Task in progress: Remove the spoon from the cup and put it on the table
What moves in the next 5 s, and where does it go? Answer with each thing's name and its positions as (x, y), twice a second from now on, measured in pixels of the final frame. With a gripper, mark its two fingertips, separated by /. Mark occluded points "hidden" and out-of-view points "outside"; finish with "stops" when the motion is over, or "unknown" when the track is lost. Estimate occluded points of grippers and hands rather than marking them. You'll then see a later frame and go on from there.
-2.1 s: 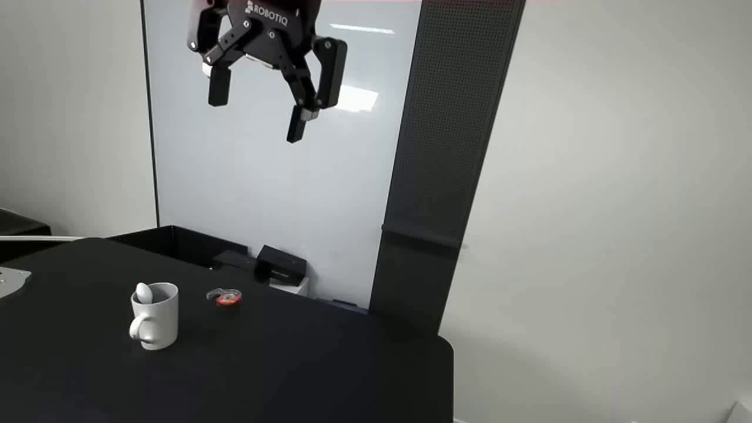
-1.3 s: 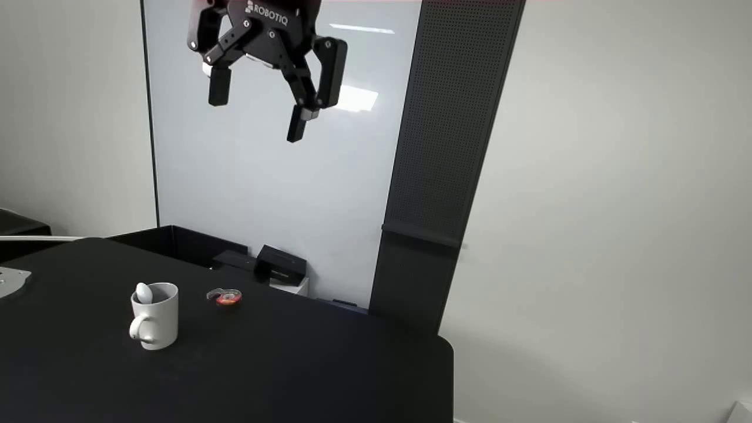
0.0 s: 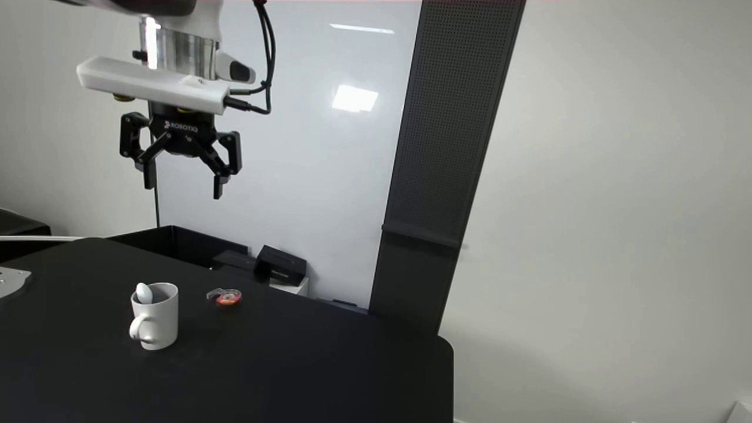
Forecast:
gripper: (217, 196)/(156, 187) (198, 218)/(140, 217) (202, 226)/(157, 225) (172, 233)/(140, 228) (163, 240)/(134, 233) (151, 247)/(123, 239) (141, 254)/(114, 244) (140, 254)/(114, 243) (140, 254)/(114, 243) (153, 256)/(127, 247) (163, 258)/(137, 251)

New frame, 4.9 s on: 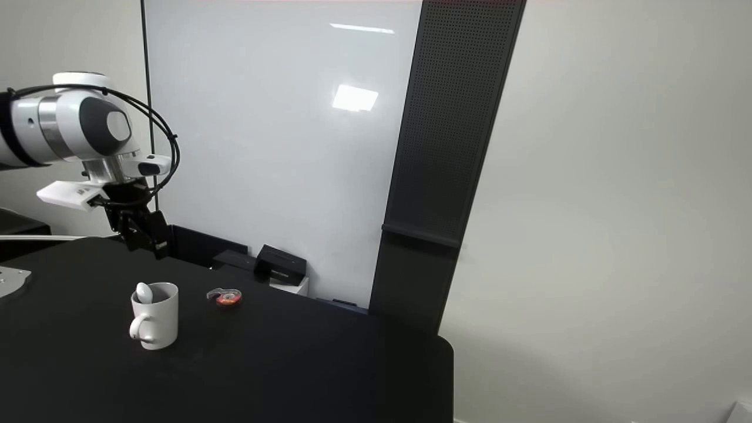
gripper: (161, 257)/(136, 249) (163, 263)/(138, 256) (164, 269)/(139, 263) (164, 275)/(139, 269) (159, 279)/(134, 274) (157, 281)/(132, 277) (155, 288)/(130, 283) (156, 286)/(131, 282) (154, 287)/(135, 284) (148, 288)/(142, 287) (149, 285)/(147, 285)

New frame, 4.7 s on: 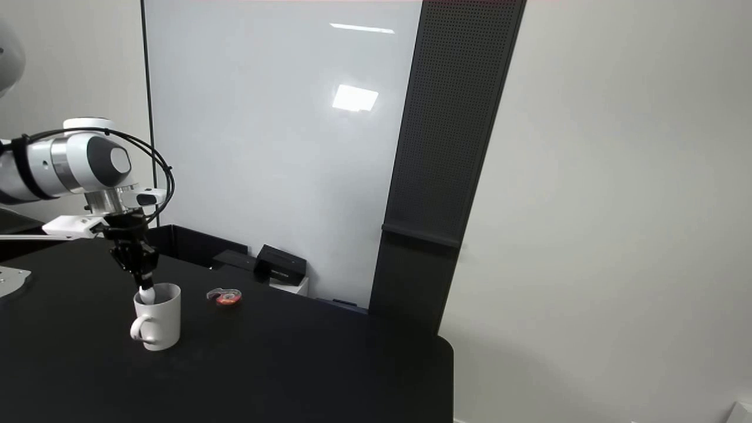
white plastic spoon: (152, 309) (152, 302) (154, 291) (158, 275) (160, 251) (156, 270) (153, 290) (154, 320) (155, 342) (160, 357) (159, 368)
gripper: (148, 287)/(144, 287) (150, 282)/(148, 282) (156, 270)/(155, 270) (159, 252)/(157, 252) (162, 228)/(160, 228) (152, 232)/(151, 232) (160, 264)/(158, 263) (165, 300)/(163, 298) (173, 322)/(171, 320) (181, 341)/(179, 339) (185, 357)/(183, 355)

